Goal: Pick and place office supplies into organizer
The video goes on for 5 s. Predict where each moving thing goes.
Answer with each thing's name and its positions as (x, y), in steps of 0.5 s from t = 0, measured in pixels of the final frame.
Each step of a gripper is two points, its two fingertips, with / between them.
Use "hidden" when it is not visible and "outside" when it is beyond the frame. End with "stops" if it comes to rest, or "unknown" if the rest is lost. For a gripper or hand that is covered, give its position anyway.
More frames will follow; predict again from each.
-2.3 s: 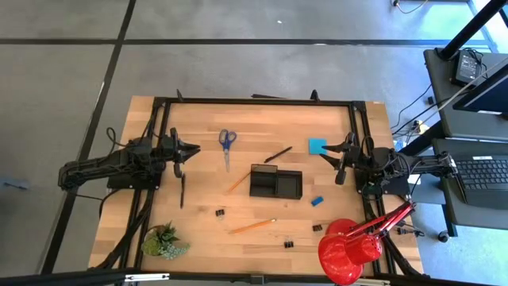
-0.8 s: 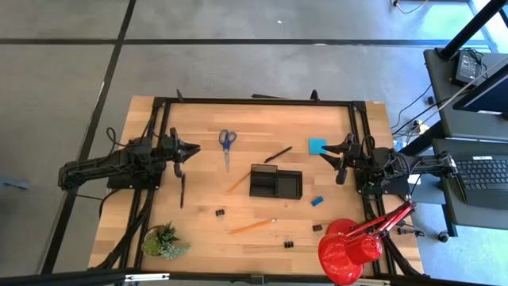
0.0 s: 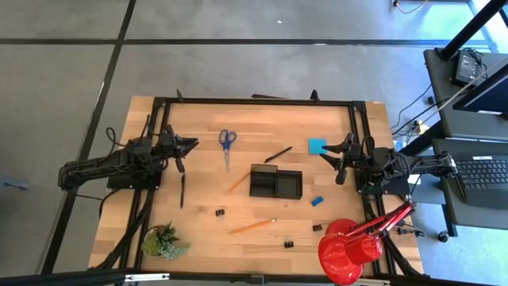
robot's left gripper: (198, 140)/(199, 143) (198, 140)/(199, 143) (198, 140)/(199, 143) (198, 140)/(199, 143) (198, 140)/(200, 144) (200, 143)/(201, 151) (201, 140)/(203, 148) (198, 139)/(203, 145) (176, 157)/(184, 161) (175, 172)/(184, 174) (179, 177)/(188, 179)

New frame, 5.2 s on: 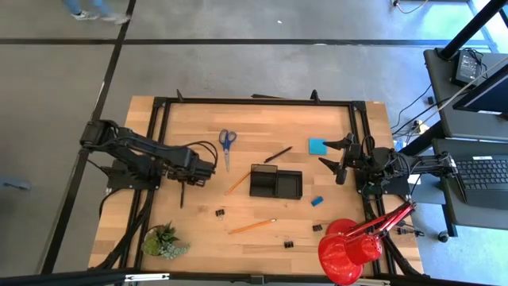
robot's left gripper: (178, 178)/(187, 180) (177, 180)/(185, 182) (178, 179)/(186, 182) (181, 180)/(186, 182) (183, 181)/(188, 183) (190, 178)/(195, 181) (194, 176)/(198, 179) (190, 179)/(195, 182) stops

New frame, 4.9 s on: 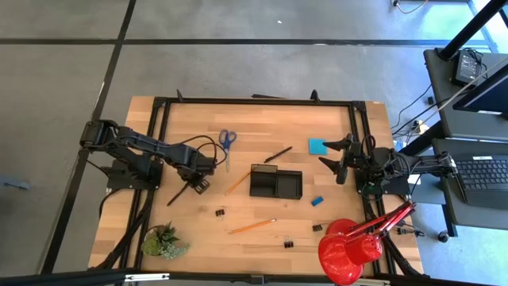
black pen: (180, 192) (180, 192) (180, 192) (180, 192) (180, 192) (180, 192) (180, 192) (189, 188) (225, 165) (253, 158) (261, 161)
robot's left gripper: (188, 178)/(192, 182) (189, 176)/(192, 181) (188, 176)/(192, 182) (187, 178)/(191, 184) (182, 182)/(186, 188) (185, 182)/(188, 187) (187, 183)/(189, 185) (196, 182)/(197, 183) (228, 162)/(229, 164) (256, 151)/(256, 153) (267, 162)/(267, 163)

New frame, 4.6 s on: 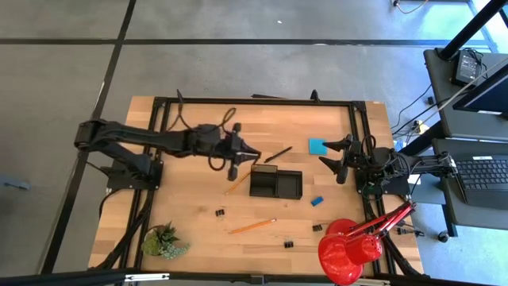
black pen: (258, 157) (262, 162) (265, 166) (268, 170) (268, 171) (268, 172) (268, 172) (268, 172) (268, 172) (269, 177) (269, 177)
orange pencil: (242, 180) (242, 180) (242, 180) (242, 180) (242, 180) (242, 180) (242, 180) (242, 180) (240, 179) (233, 180) (201, 179)
robot's left gripper: (260, 154)/(260, 156) (268, 163)/(268, 165) (268, 168)/(267, 170) (268, 167)/(267, 171) (265, 162)/(265, 166) (243, 167)/(243, 171) (235, 176)/(236, 180) (232, 186)/(233, 189) (223, 186)/(223, 188) (209, 186)/(209, 186) (180, 180)/(180, 181)

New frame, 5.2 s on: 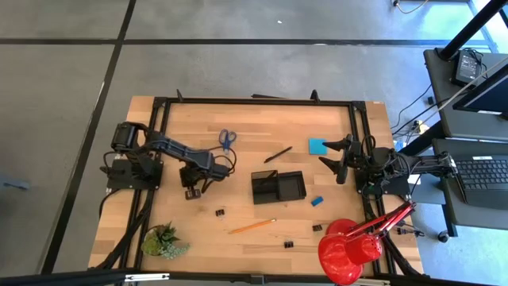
robot's left gripper: (184, 182)/(184, 182) (185, 182)/(185, 183) (184, 181)/(185, 186) (203, 172)/(204, 178) (219, 165)/(221, 171) (220, 167)/(221, 173) (220, 167)/(221, 173) (219, 170)/(220, 175) stops

